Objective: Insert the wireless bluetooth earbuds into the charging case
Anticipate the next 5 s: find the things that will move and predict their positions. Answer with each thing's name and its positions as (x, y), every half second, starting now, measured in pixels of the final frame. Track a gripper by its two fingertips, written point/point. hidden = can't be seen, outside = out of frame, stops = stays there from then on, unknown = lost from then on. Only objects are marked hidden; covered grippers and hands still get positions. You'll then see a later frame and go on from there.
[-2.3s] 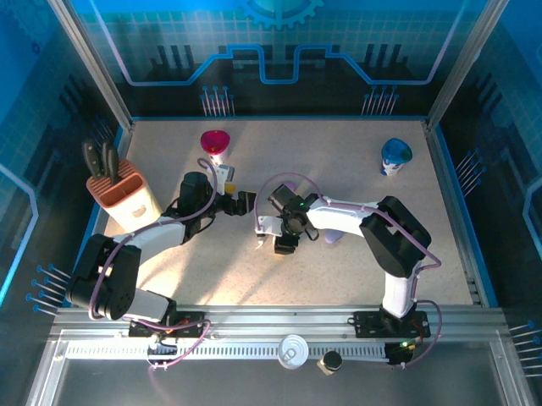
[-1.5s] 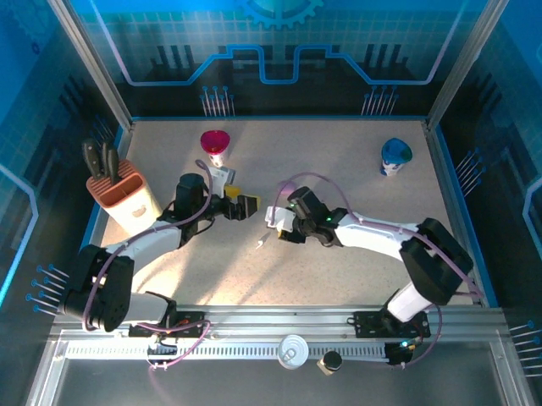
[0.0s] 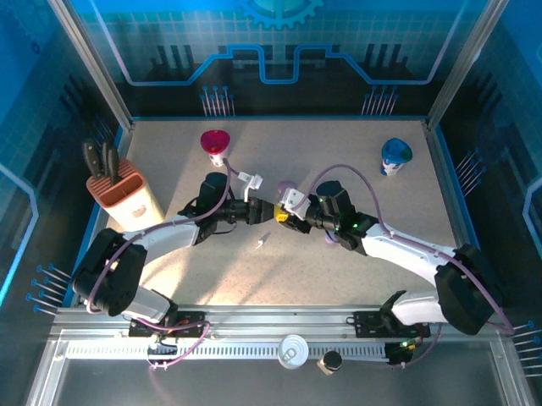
white round charging case: hidden hidden (283, 204) (284, 204) (284, 202) (281, 202) (279, 202) (278, 204) (275, 211) (271, 220) (269, 224)
robot's left gripper: (279, 210)/(281, 211) (276, 208)/(277, 210) (278, 205)/(278, 207) (279, 204)/(279, 207) (279, 203)/(280, 210) (281, 203)/(282, 210) (281, 207)/(281, 209) (279, 208)/(279, 210) (276, 218)/(276, 221) (271, 225)/(272, 228) (270, 227)/(270, 231)
robot's right gripper: (279, 214)/(284, 202) (286, 216)/(296, 192) (294, 201)/(297, 193) (288, 202)/(289, 198) (289, 199)/(290, 197) (284, 201)/(286, 199) (282, 202)/(285, 196) (285, 198)/(294, 189) (300, 192)/(313, 187) (292, 214)/(306, 207) (287, 213)/(301, 206)

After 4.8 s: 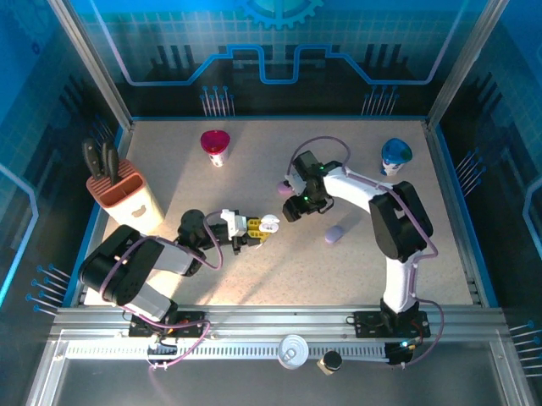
white round charging case: (269, 224) (269, 223) (268, 223) (268, 224) (268, 224) (266, 222) (263, 216) (263, 211) stops
white earbud: hidden (293, 215) (293, 215) (293, 215) hidden hidden hidden (268, 204) (265, 206) (262, 208) (261, 209)
robot's left gripper: (270, 228)/(270, 231) (269, 227)/(270, 230) (268, 227)/(269, 230) (268, 228)/(268, 231) (268, 228)/(268, 231) (267, 226)/(267, 229) (264, 221)/(264, 224) (264, 215)/(265, 218) stops
robot's right gripper: (290, 218)/(305, 211) (286, 213)/(296, 207) (288, 214)/(294, 208) (290, 216)/(294, 211) (291, 217)/(294, 213) (291, 205)/(295, 203) (287, 192)/(290, 191) (278, 201)/(279, 199) (267, 208)/(267, 207) stops

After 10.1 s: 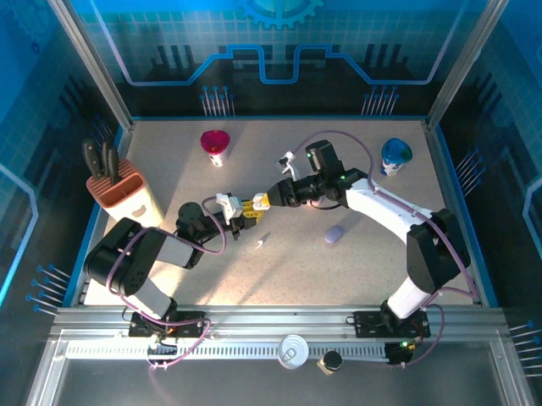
white round charging case: (261, 202) (261, 201) (260, 200) (260, 200) (256, 196) (245, 187) (235, 184) (233, 185) (234, 186) (235, 186) (241, 191)
white earbud: (261, 203) (261, 202) (260, 202) (260, 201) (256, 198) (245, 188) (236, 185) (234, 186) (235, 187) (235, 187) (241, 192)
white earbud: (259, 244) (259, 244) (259, 244) (259, 244) (259, 244) (259, 244) (259, 244) (259, 244) (259, 244) (260, 244) (263, 227)
robot's left gripper: (262, 208)/(263, 210) (261, 207)/(262, 209) (261, 206)/(262, 208) (261, 206)/(262, 208) (261, 206)/(262, 208) (249, 194)/(250, 196) (235, 189)/(237, 191) (234, 192)/(237, 193) (235, 192)/(237, 194) stops
robot's right gripper: (263, 202)/(267, 203) (261, 202)/(268, 201) (269, 204)/(269, 204) (266, 206)/(266, 206) (263, 202)/(264, 202) (270, 205)/(278, 202) (261, 233)/(272, 233) (260, 241)/(267, 242) (260, 241)/(265, 242) (261, 242)/(264, 243) (271, 228)/(275, 227)

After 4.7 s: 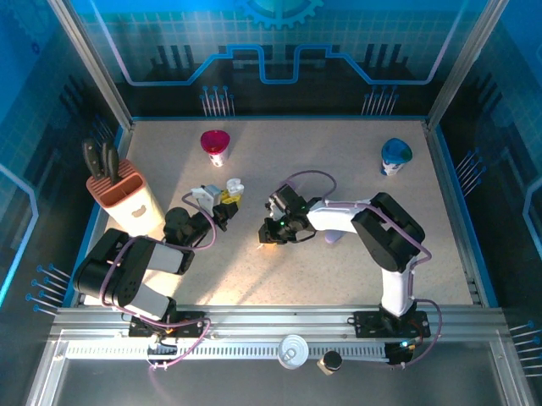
white round charging case: (235, 187) (245, 194) (253, 201) (256, 205) stops
white earbud: (235, 188) (245, 195) (253, 202) (256, 206) stops
white earbud: (261, 244) (265, 216) (264, 199) (259, 202) (258, 204) (259, 204) (258, 204) (256, 207) stops
robot's left gripper: (237, 193)/(239, 195) (243, 200)/(245, 202) (255, 209)/(256, 211) (258, 212)/(259, 215) stops
robot's right gripper: (262, 241)/(265, 242) (272, 209)/(275, 207) (265, 198)/(267, 194) (260, 203)/(262, 199) (260, 206)/(262, 202) (262, 204)/(264, 201) (262, 203)/(263, 200) (260, 210)/(261, 204) (264, 203)/(272, 188) (260, 208)/(270, 192) (266, 203)/(277, 189)

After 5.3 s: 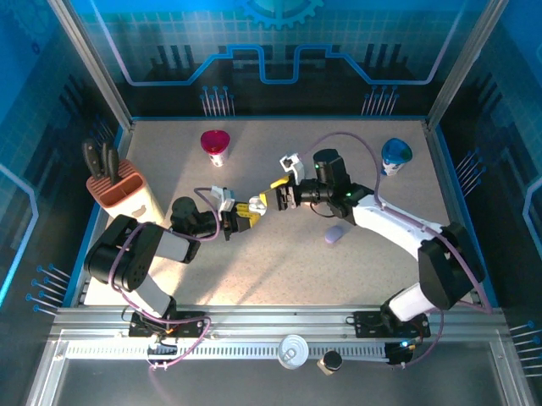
white round charging case: (257, 205) (257, 206) (257, 206) (257, 207) (264, 204) (279, 210) (285, 221) (286, 225) stops
robot's left gripper: (259, 212)/(259, 214) (259, 212)/(259, 215) (259, 211)/(259, 213) (259, 212)/(260, 214) (257, 201)/(261, 222) (251, 202)/(259, 230) (252, 206)/(260, 233) (236, 190)/(253, 213) (195, 193)/(223, 203) (181, 191)/(210, 194) (180, 187)/(207, 189)
robot's right gripper: (262, 196)/(272, 188) (256, 205)/(262, 199) (261, 206)/(266, 195) (259, 211)/(262, 205) (265, 207)/(267, 204) (284, 207)/(286, 206) (286, 224)/(291, 223) (294, 206)/(312, 201) (348, 195)/(377, 191) (356, 197)/(385, 195) (350, 190)/(378, 186)

